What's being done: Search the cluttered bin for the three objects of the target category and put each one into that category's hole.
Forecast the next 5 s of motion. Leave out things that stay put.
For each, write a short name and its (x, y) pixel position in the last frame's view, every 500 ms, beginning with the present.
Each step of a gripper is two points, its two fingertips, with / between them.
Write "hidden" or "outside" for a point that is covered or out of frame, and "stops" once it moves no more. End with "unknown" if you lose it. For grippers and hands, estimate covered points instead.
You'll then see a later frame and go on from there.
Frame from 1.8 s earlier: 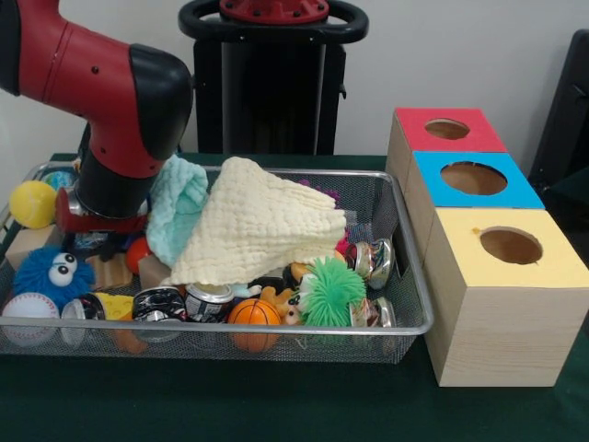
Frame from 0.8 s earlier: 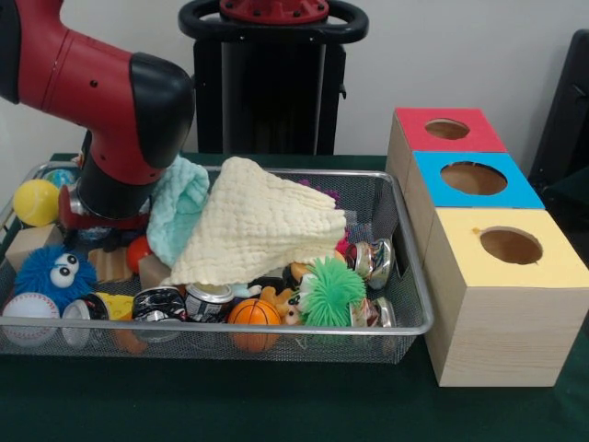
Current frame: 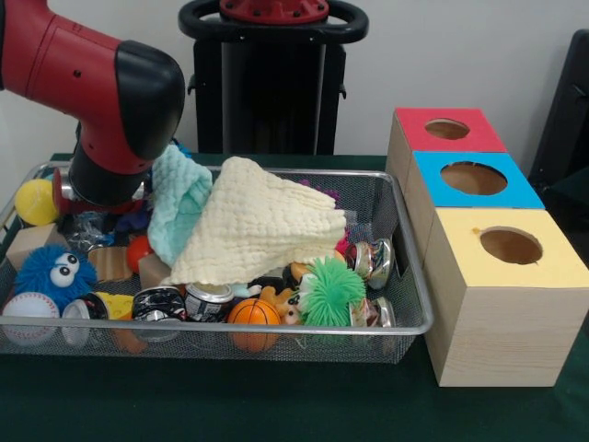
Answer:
crushed clear plastic bottle: (88, 229) (88, 229) (84, 226) (77, 222) (73, 223) (72, 225) (75, 226) (71, 224) (67, 218) (59, 213) (55, 215)
mint green cloth: (179, 203) (179, 203) (177, 204) (163, 210) (156, 213) (156, 214) (156, 214) (155, 215) (152, 214) (146, 211) (142, 212)
gripper: (95, 230)/(64, 232) (96, 231)/(65, 232) (93, 212)/(61, 213) (92, 157)/(56, 154) (79, 187)/(42, 185) (58, 248)/(17, 246) (99, 254)/(62, 254) (120, 234)/(86, 236) (104, 226)/(70, 228) (92, 221)/(59, 223) (81, 223)/(49, 226)

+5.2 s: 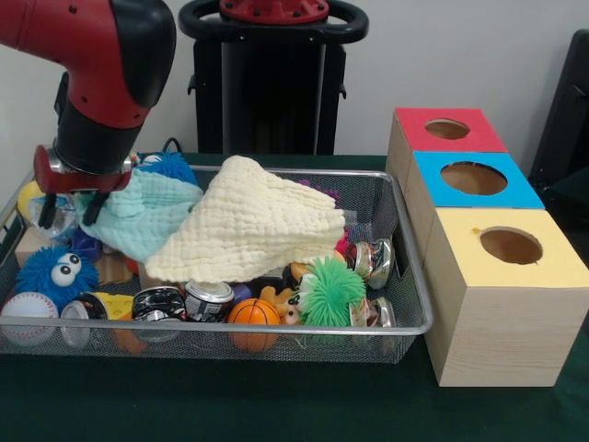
crushed clear plastic bottle: (53, 216) (41, 221) (32, 222) (27, 220) (66, 181) (133, 158) (196, 128) (260, 95) (317, 79) (336, 82) (255, 92)
mint green cloth: (140, 212) (133, 215) (127, 224) (122, 227) (133, 221) (154, 211) (209, 188) (276, 162) (344, 147) (361, 149) (304, 158)
gripper: (78, 223)/(46, 226) (65, 230)/(35, 233) (47, 233)/(33, 235) (40, 232)/(26, 234) (83, 197)/(67, 197) (150, 167)/(133, 167) (230, 135)/(214, 137) (281, 101)/(265, 103) (343, 86)/(328, 88) (367, 88)/(354, 91) (274, 100)/(259, 101)

